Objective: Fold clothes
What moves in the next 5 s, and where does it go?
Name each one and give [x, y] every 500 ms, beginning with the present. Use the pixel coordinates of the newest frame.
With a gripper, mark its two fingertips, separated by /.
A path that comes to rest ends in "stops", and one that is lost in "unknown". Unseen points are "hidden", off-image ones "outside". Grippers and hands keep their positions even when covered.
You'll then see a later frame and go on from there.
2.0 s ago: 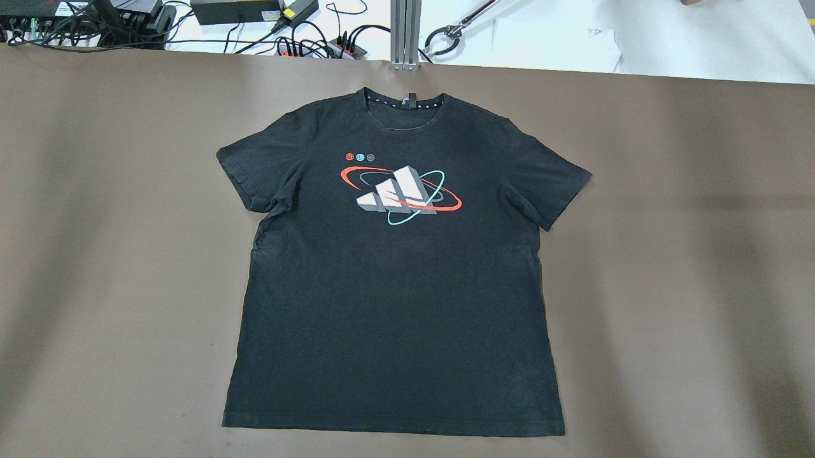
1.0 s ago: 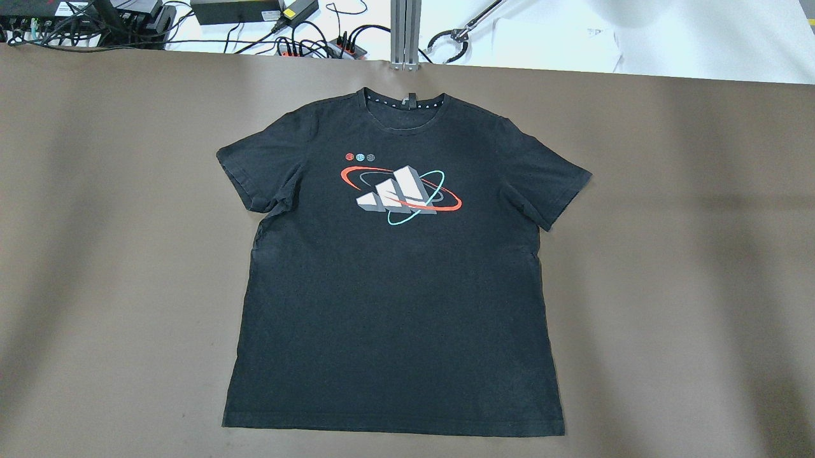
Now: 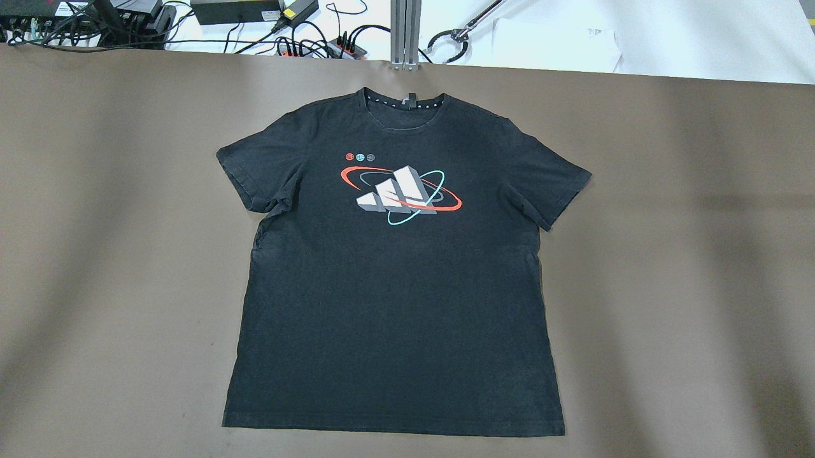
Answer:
robot's left gripper: outside outside [32, 55]/[80, 80] [152, 110]/[190, 127] [201, 138]/[235, 151] [213, 150]/[231, 157] [216, 155]/[232, 161] [225, 158]/[226, 158] [243, 144]/[244, 144] [288, 125]/[289, 125] [353, 154]/[354, 153]
robot's right gripper: outside outside [789, 155]/outside [679, 169]/[726, 168] [651, 176]/[697, 175] stops

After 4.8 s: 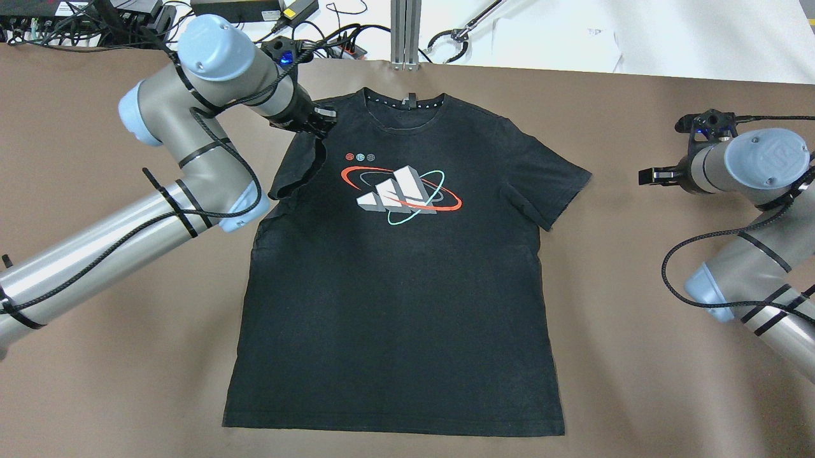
robot's left gripper: [328, 135]/[329, 135] [371, 171]/[372, 171] [362, 166]/[381, 166] [350, 163]/[392, 163] [350, 165]/[392, 165] [347, 167]/[389, 167] [345, 169]/[387, 169] [343, 163]/[384, 163] [315, 152]/[356, 154] [310, 150]/[350, 153] [314, 147]/[355, 149]
robot's right gripper: [649, 180]/[694, 179] [647, 181]/[693, 180] [639, 179]/[684, 178] [603, 166]/[643, 170] [573, 171]/[608, 177] [573, 178]/[596, 182] [576, 175]/[584, 177] [557, 156]/[557, 156] [489, 132]/[490, 133] [441, 166]/[442, 167] [425, 169]/[461, 178]

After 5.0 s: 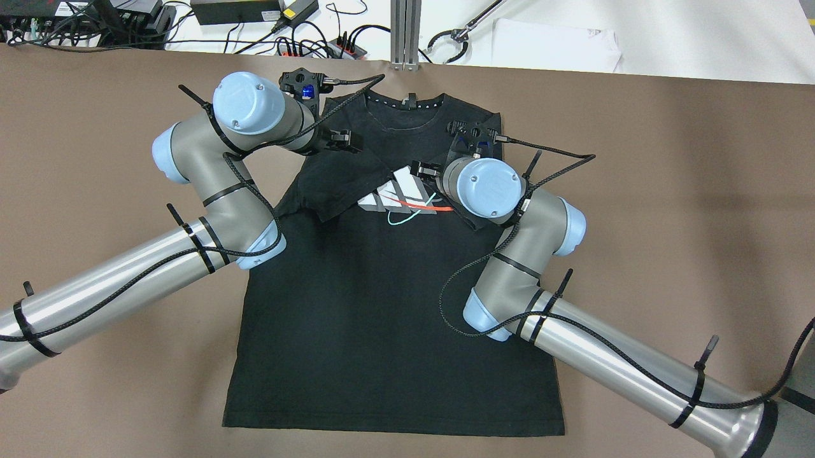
robot's left gripper: [315, 146]/[356, 148] [312, 178]/[353, 170] [283, 275]/[323, 259] [259, 371]/[301, 359] [224, 411]/[266, 403] [217, 420]/[259, 413] [233, 420]/[252, 417] [231, 419]/[248, 417] [239, 418]/[240, 418] stops
robot's right gripper: [425, 169]/[463, 178] [441, 201]/[481, 217] [464, 276]/[501, 302] [491, 357]/[528, 383] [522, 382]/[558, 406] [524, 383]/[560, 406] [524, 383]/[560, 406] [524, 383]/[560, 406] [533, 385]/[570, 408] [548, 400]/[584, 420] [546, 412]/[569, 423]

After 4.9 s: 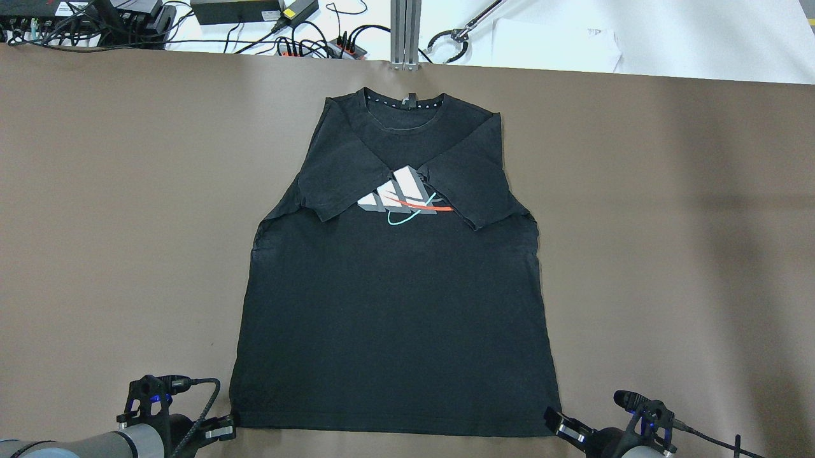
black printed T-shirt: [397, 272] [397, 272] [397, 272] [397, 272] [398, 265] [403, 256] [393, 299] [381, 332] [384, 321] [386, 308] [388, 293]
robot's left gripper: [240, 418]/[241, 418] [240, 419]/[241, 418] [240, 418]/[241, 418] [242, 416]/[244, 415] [250, 367]/[252, 367] [264, 294]/[265, 294] [222, 374]/[223, 374] [176, 447]/[178, 448] [219, 342]/[220, 342] [225, 242]/[226, 241] [258, 188]/[259, 187]
robot's right gripper: [546, 410]/[569, 422] [548, 418]/[569, 428] [552, 421]/[562, 426] [548, 419]/[549, 420] [546, 368]/[547, 369] [555, 323]/[556, 324] [549, 435]/[550, 435] outside [538, 418]/[539, 419] [558, 315]/[559, 316] [557, 263]/[557, 264]

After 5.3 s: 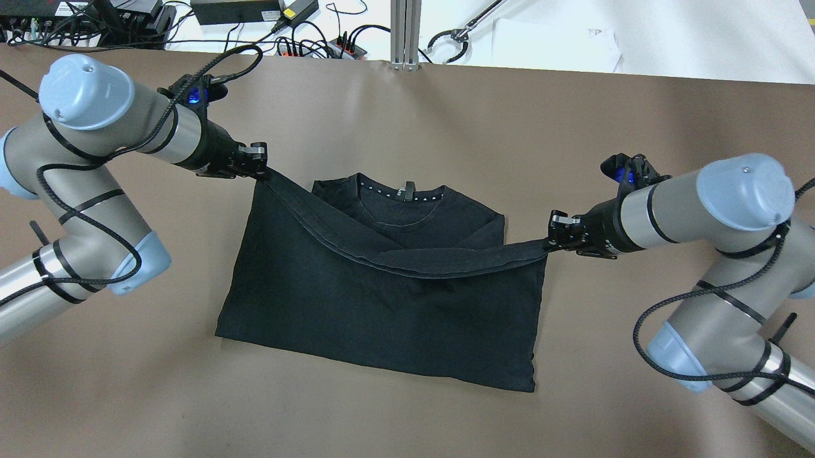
black printed T-shirt: [388, 289] [387, 286] [387, 286] [387, 286] [387, 286] [387, 286] [387, 286] [387, 285] [387, 283] [382, 274] [369, 250]
robot's left gripper: [266, 176]/[268, 175] [273, 179]/[274, 178] [273, 183]/[275, 183] [234, 181]/[265, 183] [210, 242]/[245, 248] [221, 292]/[250, 301] [228, 311]/[245, 317] [230, 321]/[246, 327] [238, 324]/[242, 325] [221, 280]/[223, 280] [238, 184]/[240, 184]
robot's right gripper: [546, 244]/[547, 245] [537, 231]/[538, 231] [537, 236]/[542, 238] [522, 226]/[558, 238] [522, 227]/[562, 239] [528, 231]/[568, 243] stops

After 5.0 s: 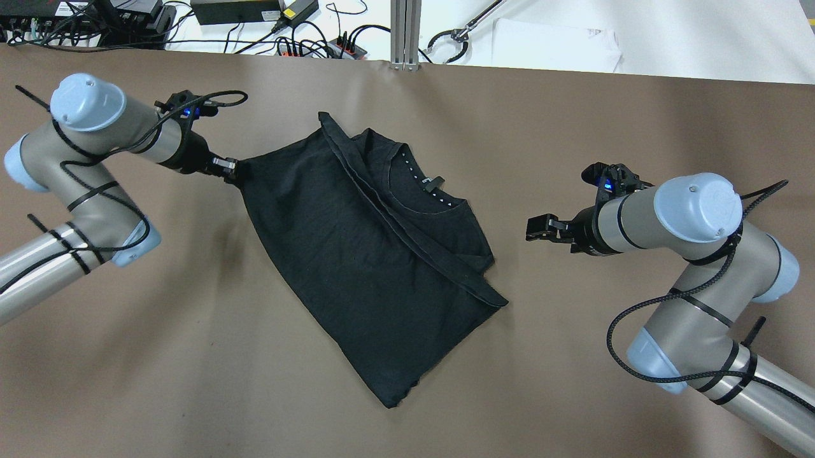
black printed T-shirt: [368, 248] [364, 223] [368, 218] [367, 218] [367, 218] [367, 218] [369, 223] [372, 231] [380, 245] [391, 262] [392, 262]
robot's left gripper: [241, 178]/[243, 178] [289, 112]/[292, 113] [294, 92]/[307, 96] [263, 72]/[300, 84] [258, 75]/[296, 87] [257, 78]/[294, 90] [257, 78]/[294, 91] [258, 79]/[295, 91] [256, 81]/[293, 93] stops
robot's right gripper: [529, 236]/[570, 248] [528, 236]/[569, 248] [519, 239]/[560, 251] [475, 248]/[511, 272] [451, 267]/[477, 294] [448, 270]/[467, 291] [447, 269]/[463, 286] [452, 284]/[453, 285] [459, 329]/[460, 330] [470, 339]/[471, 340] [463, 303]/[488, 319]

